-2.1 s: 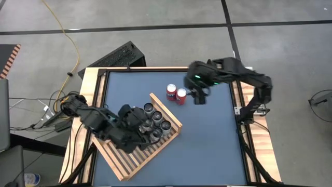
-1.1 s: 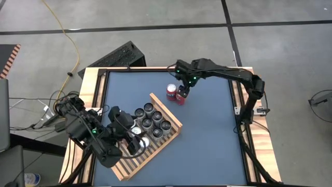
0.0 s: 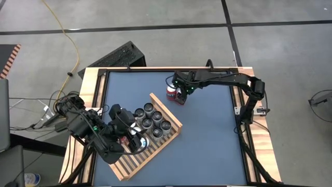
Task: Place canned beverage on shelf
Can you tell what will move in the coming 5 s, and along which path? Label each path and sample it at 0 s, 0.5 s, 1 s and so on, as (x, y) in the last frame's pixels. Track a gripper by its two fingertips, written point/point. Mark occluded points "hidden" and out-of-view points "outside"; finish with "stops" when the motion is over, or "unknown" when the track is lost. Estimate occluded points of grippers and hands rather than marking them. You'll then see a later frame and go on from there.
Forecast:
red soda can: (181, 97) (181, 97) (181, 95) (178, 97) (163, 111) (145, 140) (139, 154) (138, 158) (138, 160) hidden hidden
robot's left gripper: (139, 116)/(148, 130) (139, 116)/(147, 130) (139, 117)/(147, 131) (139, 117)/(147, 131) (142, 121)/(150, 134) (137, 118)/(143, 132) (133, 112)/(139, 126) stops
robot's right gripper: (179, 96)/(184, 90) (182, 95)/(184, 91) (185, 98)/(188, 94) (188, 96)/(189, 91) (172, 112)/(171, 105) (151, 139)/(147, 133) (147, 159)/(142, 155) (140, 159)/(135, 155) (143, 159)/(138, 157) (154, 160)/(149, 159) (169, 170)/(163, 170)

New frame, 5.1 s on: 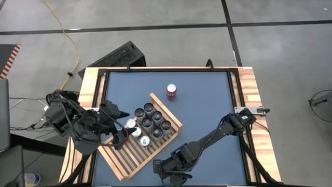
red soda can: hidden (164, 171) (162, 170) hidden (157, 167) (157, 167) (157, 167) (157, 167) (157, 167) (154, 168) (145, 165)
robot's left gripper: (131, 115)/(137, 129) (132, 118)/(138, 132) (132, 118)/(138, 132) (132, 118)/(138, 132) (135, 124)/(141, 139) (150, 155)/(153, 170) (154, 159)/(155, 174) (158, 159)/(158, 173) (160, 162)/(161, 176) (159, 163)/(160, 175) (143, 161)/(148, 172)
robot's right gripper: (169, 171)/(163, 171) (169, 171)/(160, 170) (168, 169)/(158, 167) (168, 170)/(157, 167) (168, 165)/(158, 157) (188, 137)/(182, 125) (198, 115)/(195, 101) (204, 111)/(202, 97) stops

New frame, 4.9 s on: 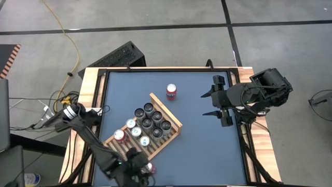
red soda can: (149, 168) (132, 152) (129, 149) (128, 146) (128, 146) (128, 147) stops
robot's left gripper: (148, 162)/(152, 173) (129, 147)/(136, 156) (126, 145)/(133, 153) (126, 143)/(133, 150) (126, 143)/(133, 149) (125, 142)/(132, 149) (126, 143)/(134, 151) (126, 144)/(134, 152) (125, 143)/(133, 152) (125, 141)/(132, 149) (141, 119)/(147, 127)
robot's right gripper: (204, 113)/(202, 98) (204, 113)/(202, 98) (204, 113)/(202, 98) (204, 113)/(202, 98) (204, 113)/(202, 98) (204, 113)/(202, 98) (204, 113)/(202, 98) (204, 113)/(202, 98) (204, 113)/(202, 98) (204, 113)/(202, 98) (193, 93)/(194, 79)

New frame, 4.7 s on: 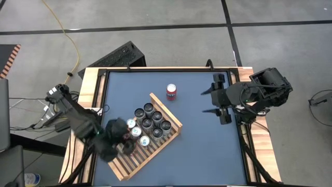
red soda can: (171, 92) (171, 92) (171, 92) (171, 92) (171, 92) hidden (172, 85) (179, 107) (176, 136) hidden hidden
robot's left gripper: (132, 131)/(138, 139) (142, 117)/(146, 126) (140, 120)/(145, 128) (141, 121)/(146, 129) (141, 121)/(146, 129) (141, 119)/(147, 128) (141, 120)/(146, 128) (139, 119)/(145, 128) (139, 118)/(144, 128) (136, 117)/(141, 127) (135, 119)/(140, 129)
robot's right gripper: (203, 108)/(201, 94) (182, 89)/(182, 77) (170, 85)/(171, 76) (170, 90)/(170, 81) (172, 93)/(172, 84) (171, 93)/(171, 86) (174, 86)/(174, 79) (184, 94)/(183, 84) (181, 146)/(177, 137) (172, 161)/(167, 154) (171, 164)/(165, 157)

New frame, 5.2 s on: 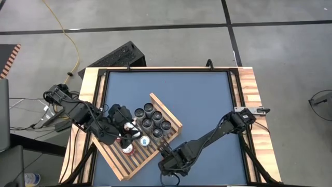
robot's left gripper: (135, 121)/(139, 131) (135, 122)/(139, 132) (147, 140)/(148, 153) (170, 157)/(168, 169) (172, 156)/(172, 167) (173, 155)/(174, 166) (170, 155)/(173, 166) (171, 153)/(172, 167) (171, 153)/(174, 167) (168, 155)/(171, 168) (169, 157)/(172, 169)
robot's right gripper: (172, 164)/(165, 156) (172, 166)/(164, 156) (189, 152)/(182, 137) (209, 133)/(206, 115) (212, 142)/(207, 124) (213, 143)/(209, 126) stops

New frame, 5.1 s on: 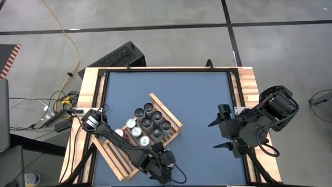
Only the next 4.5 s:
red soda can: (168, 163) hidden (142, 162) (141, 161) (140, 161) (135, 159) (135, 157) stops
robot's left gripper: (167, 156)/(171, 168) (153, 158)/(159, 169) (140, 157)/(148, 167) (137, 157)/(145, 167) (134, 156)/(143, 164) (130, 154)/(139, 160) (133, 154)/(141, 161) (132, 152)/(140, 158) (132, 152)/(141, 159) (129, 151)/(138, 158)
robot's right gripper: (215, 145)/(209, 127) (214, 145)/(209, 127) (214, 144)/(209, 126) (213, 143)/(209, 125) (210, 138)/(207, 120) (206, 132)/(204, 115) stops

